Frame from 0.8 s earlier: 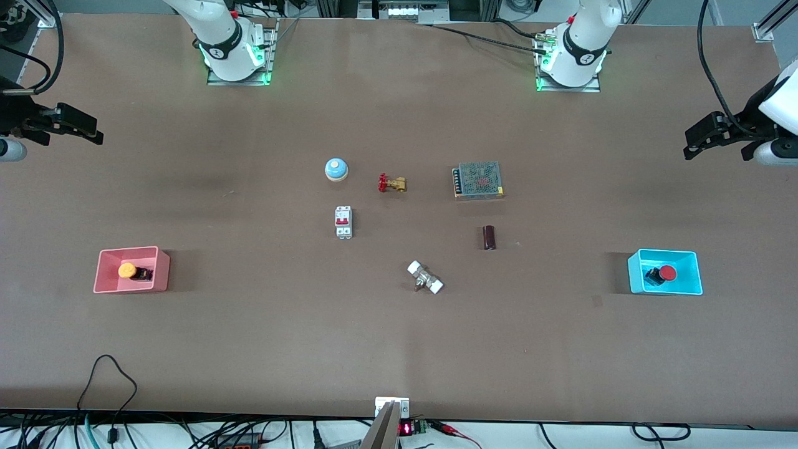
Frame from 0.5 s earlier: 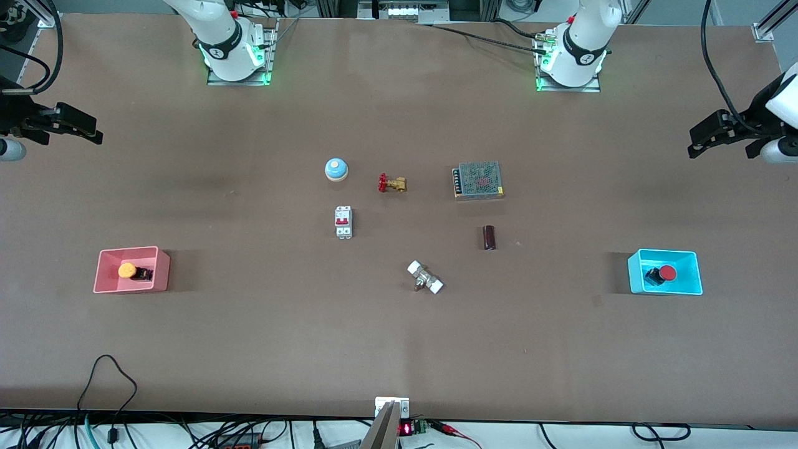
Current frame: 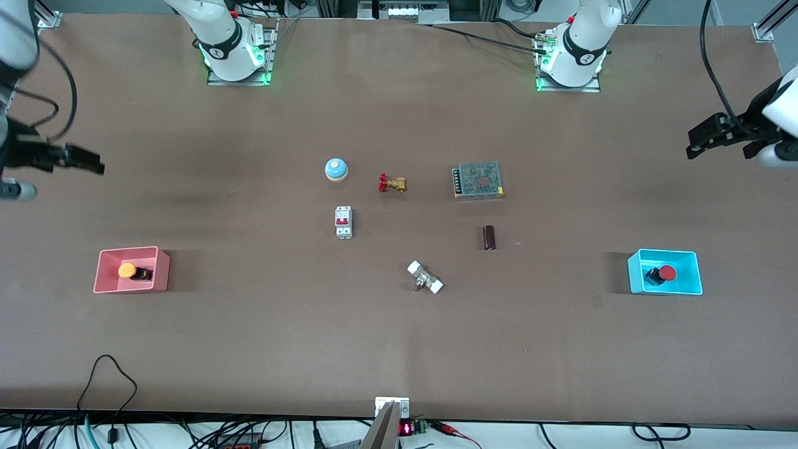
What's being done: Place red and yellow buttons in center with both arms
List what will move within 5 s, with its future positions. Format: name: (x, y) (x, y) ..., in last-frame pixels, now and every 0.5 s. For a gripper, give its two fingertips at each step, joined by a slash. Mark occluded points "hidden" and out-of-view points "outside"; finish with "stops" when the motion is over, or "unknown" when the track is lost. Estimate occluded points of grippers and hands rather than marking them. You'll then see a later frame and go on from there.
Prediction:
yellow push button: (133, 271) (133, 271) (133, 271) (133, 271) (133, 271) (133, 271) (133, 271) (131, 271) (118, 266) (134, 262) (224, 258)
red push button: (662, 274) (662, 274) (662, 274) (662, 274) (662, 274) (664, 276) (671, 276) (654, 266) (611, 266) (598, 266) (596, 267)
robot's left gripper: (690, 154)/(743, 154) (691, 199)/(737, 198) (677, 246)/(716, 246) (653, 268)/(688, 268) (649, 273)/(680, 273) (654, 273)/(670, 273) (670, 277)/(686, 277) (651, 264)/(668, 264) (604, 261)/(619, 261) (591, 263)/(605, 263) (591, 268)/(618, 268)
robot's right gripper: (53, 167)/(100, 169) (75, 228)/(114, 233) (95, 258)/(132, 261) (100, 264)/(136, 266) (107, 268)/(143, 269) (112, 271)/(144, 271) (120, 272)/(142, 272) (123, 272)/(140, 272) (114, 272)/(132, 272) (97, 259)/(117, 257) (217, 259)/(235, 258)

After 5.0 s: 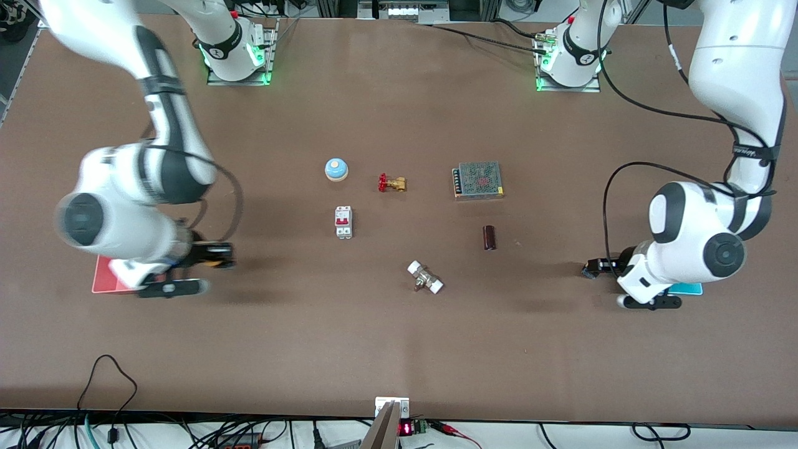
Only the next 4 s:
yellow push button: (219, 258) (271, 256) (273, 257) stops
robot's left gripper: (590, 267)/(615, 267) (622, 254)/(661, 254) (658, 228)/(703, 224) (678, 188)/(727, 183) (685, 174)/(735, 172) (688, 169)/(740, 168) stops
robot's right gripper: (208, 260)/(225, 259) (259, 256)/(275, 257) (264, 260)/(280, 262) (270, 259)/(286, 259) (252, 264)/(289, 263) (188, 235)/(231, 236) (137, 222)/(181, 228) (38, 188)/(86, 193) (43, 167)/(93, 170)

